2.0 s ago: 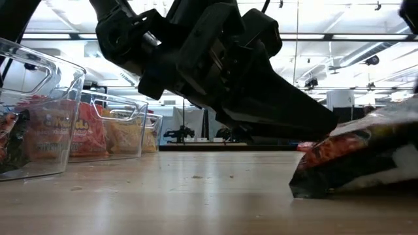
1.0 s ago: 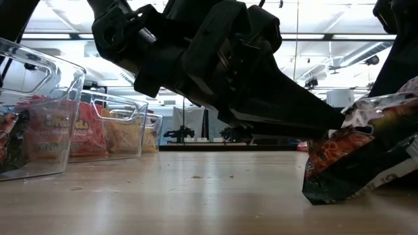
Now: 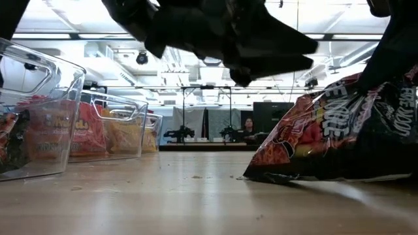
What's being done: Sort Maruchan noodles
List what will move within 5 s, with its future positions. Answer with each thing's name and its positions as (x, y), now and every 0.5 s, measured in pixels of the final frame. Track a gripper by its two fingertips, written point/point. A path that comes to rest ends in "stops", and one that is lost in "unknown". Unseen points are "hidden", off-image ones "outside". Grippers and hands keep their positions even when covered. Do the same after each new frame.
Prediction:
black Fire Noodle packet: (349, 131) (312, 112) (281, 100) (264, 103) (252, 99) (249, 94) (246, 90) (239, 81) (232, 72) (202, 57) (157, 37)
left gripper: (317, 46)/(312, 63) (259, 46)/(257, 62) (212, 45)/(214, 61) (216, 41)/(224, 56) (230, 37)/(234, 48) (237, 49)/(234, 56) (236, 71)/(229, 73) (231, 65)/(225, 67) (225, 59)/(220, 61) outside outside
right gripper: (358, 88)/(366, 93) (319, 69)/(321, 64) (286, 57)/(282, 43) (265, 65)/(257, 49) (252, 61)/(242, 46) (247, 56)/(237, 42) (243, 55)/(232, 39) (267, 51)/(259, 41) (291, 47)/(285, 42) (298, 44)/(294, 41) (295, 42)/(290, 38)

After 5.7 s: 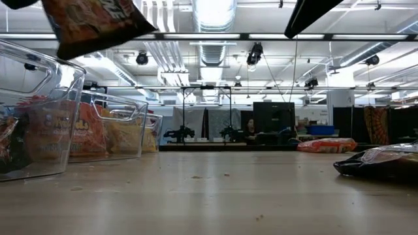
black Fire Noodle packet: (95, 10) (62, 25) (29, 40) (10, 64) (12, 101) (1, 108) (2, 121) (4, 120) (4, 120) (4, 121) (5, 123)
clear plastic bin: (29, 110) (29, 110) (29, 110) (29, 110) (29, 110) (35, 113) stops
right gripper: (290, 38)/(285, 34) (289, 37)/(284, 33) (287, 36)/(283, 32) (286, 35)/(281, 31) (284, 33)/(280, 29) (284, 33)/(280, 29) (282, 30)/(277, 27) (281, 30)/(276, 26) (281, 30)/(276, 26) (280, 29)/(276, 26) (277, 26)/(272, 23)

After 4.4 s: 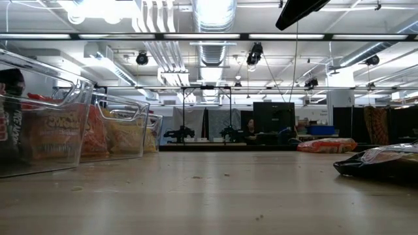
black Fire Noodle packet: (389, 163) (389, 163) (389, 163) (389, 163) (389, 163) (389, 163) (388, 163) (380, 163) (356, 162) (347, 161) (338, 160)
left gripper: outside outside outside outside outside (344, 64)/(327, 86) (400, 98)/(375, 111) (390, 140)/(378, 144) (358, 144)/(349, 148) (341, 145)/(333, 149) (323, 145)/(317, 149)
right gripper: (281, 30)/(276, 26) (277, 27)/(273, 23) (274, 24)/(269, 20) outside outside outside outside outside (395, 140)/(414, 157) (393, 140)/(411, 158) (391, 140)/(409, 160)

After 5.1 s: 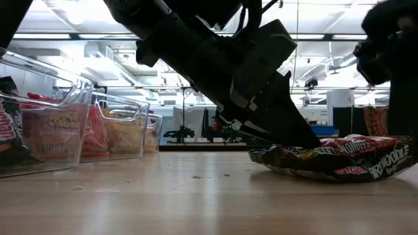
black Fire Noodle packet: (336, 159) (331, 159) (330, 159) (327, 159) (317, 160) (309, 161) (299, 161) (287, 161) (277, 161) (266, 161) (254, 154)
left gripper: (320, 146)/(314, 149) (317, 146)/(311, 149) (316, 146)/(310, 149) (312, 146)/(307, 150) (303, 146)/(297, 150) (295, 146)/(289, 151) (286, 147)/(281, 152) (272, 150)/(267, 155) (253, 154)/(249, 159) (234, 158)/(230, 162) (218, 164)/(215, 167)
right gripper: (391, 140)/(408, 160) (376, 137)/(396, 162) (364, 132)/(388, 160) (357, 127)/(382, 156) (351, 132)/(374, 160) (336, 131)/(364, 156) (320, 124)/(352, 144) (321, 121)/(345, 144) (322, 120)/(342, 146) (322, 120)/(340, 148) (312, 111)/(327, 141)

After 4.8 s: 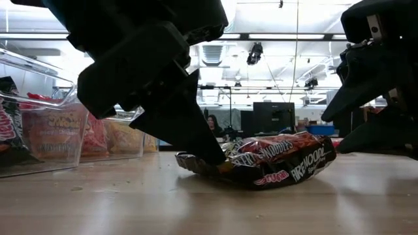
black Fire Noodle packet: (260, 161) (246, 142) (232, 124) (225, 116) (220, 114) (230, 116) (234, 116) (239, 116) (244, 116) (253, 117) (261, 119)
left gripper: (222, 161)/(219, 164) (212, 168)/(209, 172) (201, 176)/(198, 179) (198, 180)/(194, 182) (200, 179)/(196, 182) (204, 179)/(200, 181) (214, 178)/(210, 180) (223, 176)/(219, 179) (228, 176)/(224, 178) (239, 175)/(235, 178) (243, 167)/(240, 169)
right gripper: (323, 119)/(338, 149) (297, 97)/(311, 129) (271, 75)/(284, 109) (244, 55)/(255, 93) (211, 44)/(230, 80) (214, 50)/(234, 73) (217, 55)/(236, 75) (219, 59)/(238, 77) (220, 61)/(243, 77) (226, 70)/(251, 78) (235, 78)/(258, 78)

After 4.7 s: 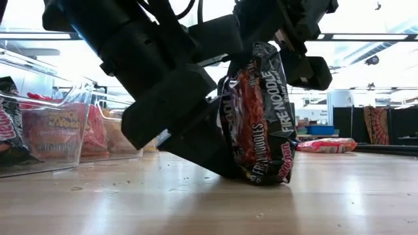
black Fire Noodle packet: (258, 117) (264, 120) (270, 122) (284, 120) (295, 120) (296, 120) (285, 120) (269, 120) (247, 120) (227, 108) (217, 99)
left gripper: (245, 175)/(241, 178) (242, 161)/(239, 163) (236, 145)/(234, 146) (212, 120)/(218, 116) (182, 86)/(188, 83) (175, 54)/(182, 63) (200, 51)/(202, 62) (233, 63)/(222, 67) (235, 70)/(219, 83) (219, 86)/(210, 90) (219, 84)/(211, 87)
right gripper: (230, 76)/(255, 78) (238, 79)/(260, 78) (248, 82)/(266, 77) (266, 79)/(279, 74) (278, 77)/(289, 73) (278, 76)/(289, 72) (269, 76)/(280, 72) (255, 76)/(266, 72) (240, 79)/(251, 74) (223, 68)/(234, 64) (219, 48)/(229, 49)

